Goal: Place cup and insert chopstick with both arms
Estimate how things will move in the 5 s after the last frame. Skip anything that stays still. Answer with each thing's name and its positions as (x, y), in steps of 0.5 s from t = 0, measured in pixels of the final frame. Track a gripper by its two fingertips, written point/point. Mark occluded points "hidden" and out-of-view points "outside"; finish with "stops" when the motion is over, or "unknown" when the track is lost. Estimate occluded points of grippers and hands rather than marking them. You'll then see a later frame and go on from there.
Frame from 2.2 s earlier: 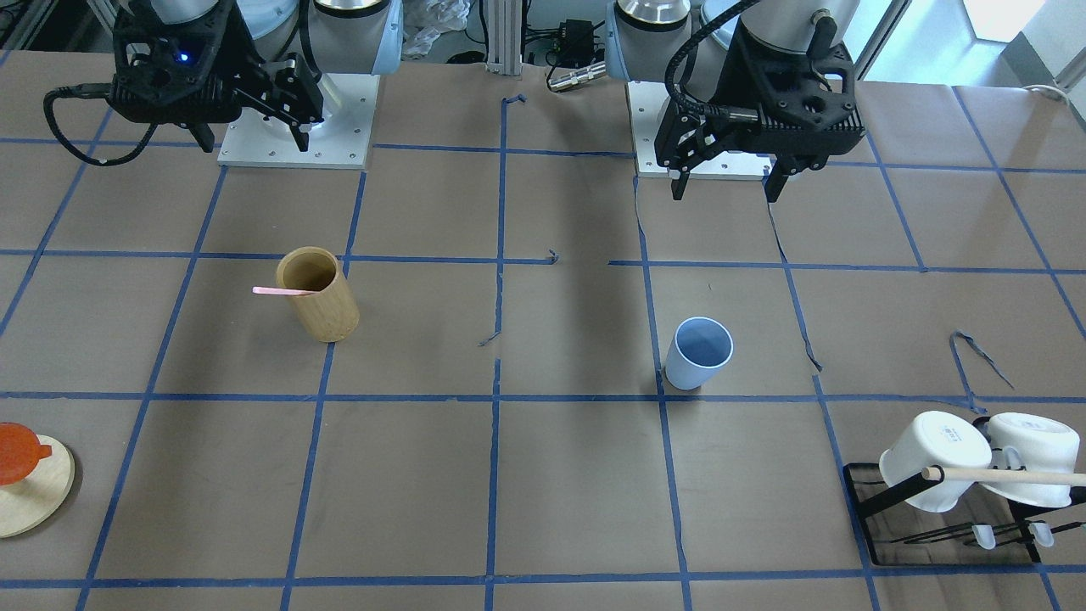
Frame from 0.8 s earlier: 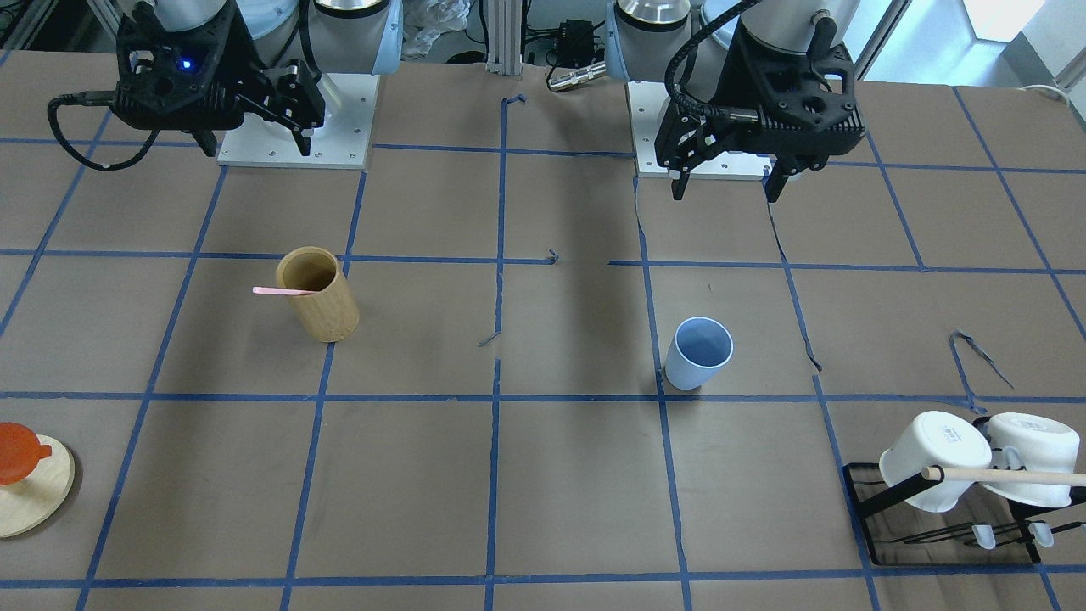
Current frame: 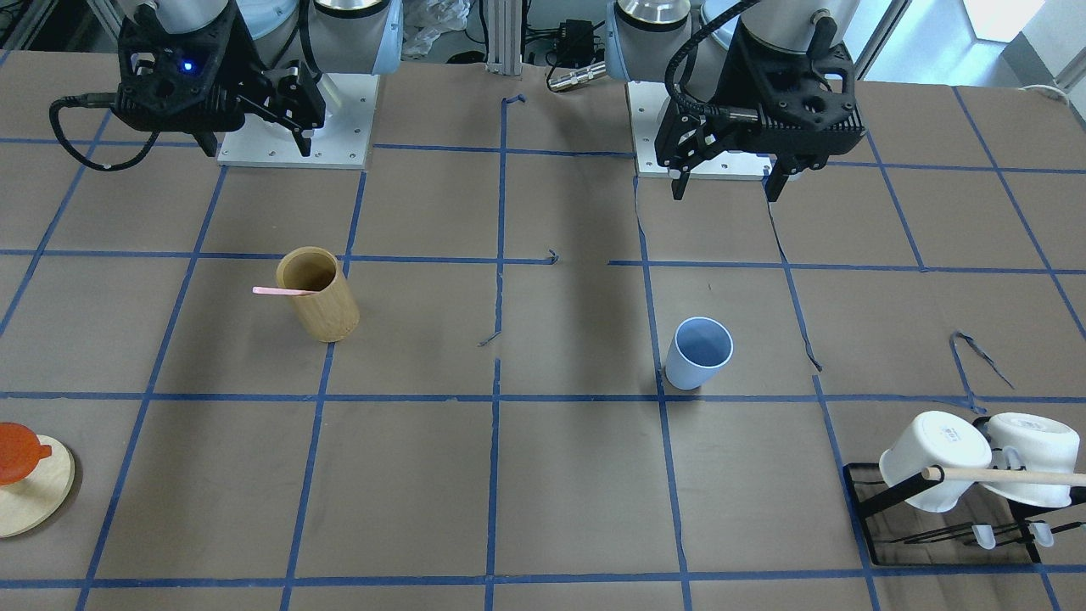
light blue cup: (697, 353) (697, 353) (697, 353) (697, 353) (697, 353) (696, 353) (695, 353) (692, 351) (657, 348) (611, 345) (564, 334)
robot's left gripper: (767, 192)/(682, 192) (767, 193)/(682, 192) (766, 193)/(681, 193) (754, 212)/(674, 211) (727, 289)/(658, 289) (707, 326)/(645, 325) (697, 335)/(645, 334) (676, 339)/(663, 338) (668, 344)/(665, 344) (630, 358)/(627, 359) (531, 322)/(528, 323)
robot's right gripper: (307, 152)/(221, 153) (307, 152)/(221, 153) (306, 153)/(220, 154) (301, 191)/(213, 191) (308, 258)/(226, 255) (300, 278)/(225, 269) (293, 288)/(227, 276) (293, 290)/(246, 281) (285, 294)/(255, 289) (289, 297)/(262, 293) (283, 298)/(267, 295)

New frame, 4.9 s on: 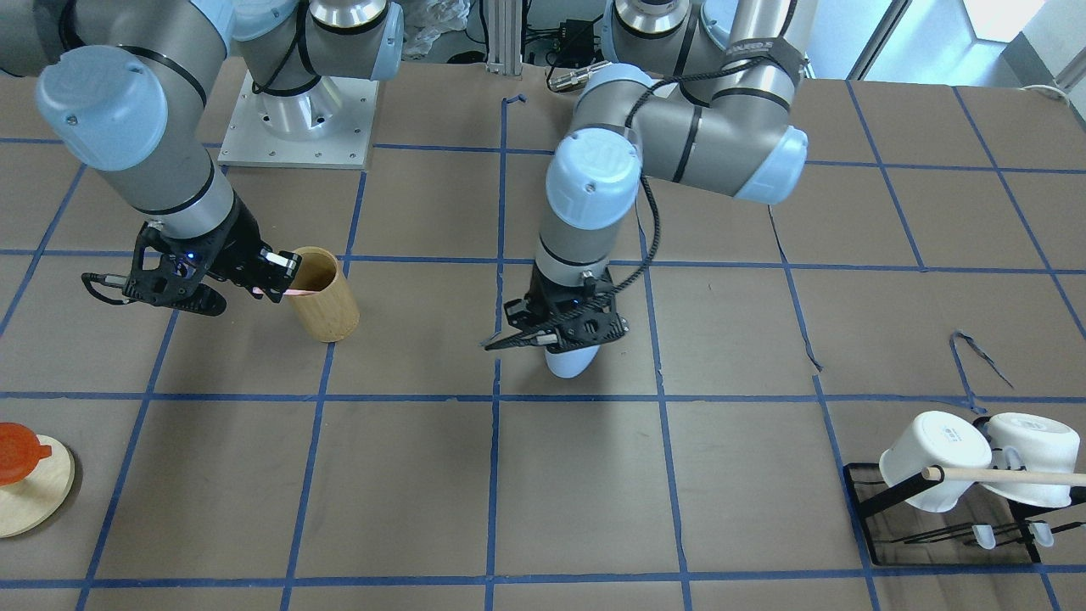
light blue cup: (572, 343) (527, 288) (495, 251) stops
pink chopstick: (294, 292) (294, 292) (288, 281) (272, 248) (275, 226) (328, 230) (420, 243) (445, 241) (471, 240) stops
robot's left gripper: (552, 334)/(549, 335) (482, 264)/(479, 265) (476, 244)/(473, 245) (496, 242)/(463, 250) (512, 236)/(451, 249) (590, 233)/(513, 235) (721, 227)/(637, 222) (760, 201)/(677, 194) (763, 192)/(680, 185) stops
robot's right gripper: (285, 298)/(265, 294) (274, 298)/(267, 296) (259, 288)/(252, 287) (239, 252)/(231, 251) (226, 214)/(218, 213) (281, 223)/(273, 222) (398, 233)/(391, 231) (446, 228)/(440, 225) (461, 220)/(455, 217) (464, 227)/(458, 224) (456, 224)/(449, 221)

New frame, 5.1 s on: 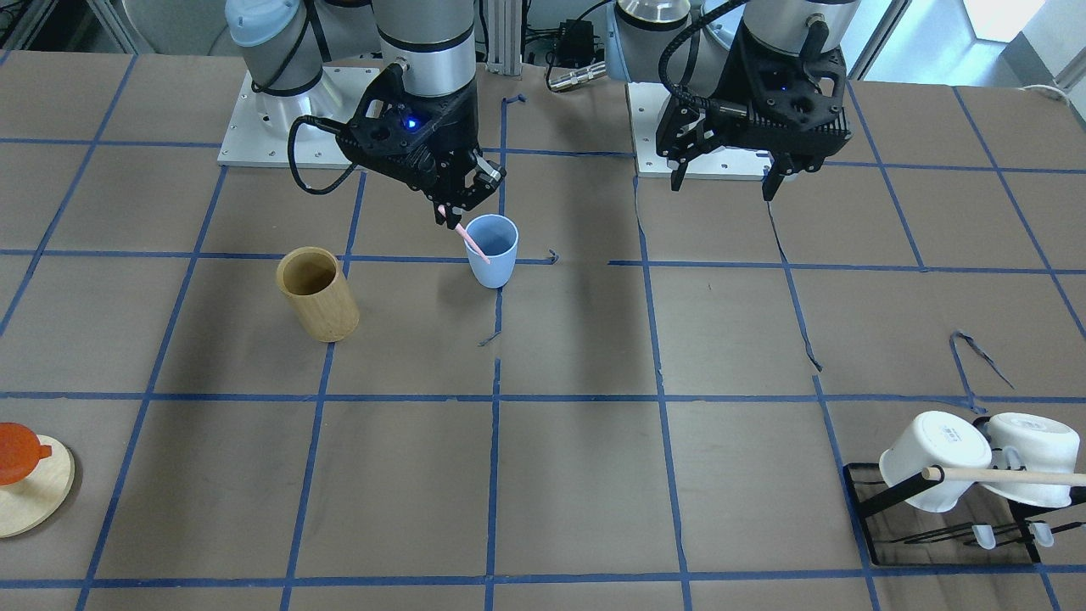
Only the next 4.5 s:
pink chopstick: (473, 243) (469, 232) (464, 221) (463, 218) (466, 223) (470, 229) (486, 244) (480, 253) stops
robot's right gripper: (455, 222)/(448, 220) (451, 208)/(445, 206) (448, 203)/(442, 200) (448, 198)/(441, 196) (449, 205)/(443, 202) (452, 212)/(445, 210) (472, 221)/(426, 202) (459, 218)/(383, 203) (355, 215)/(269, 213) (313, 200)/(225, 202)

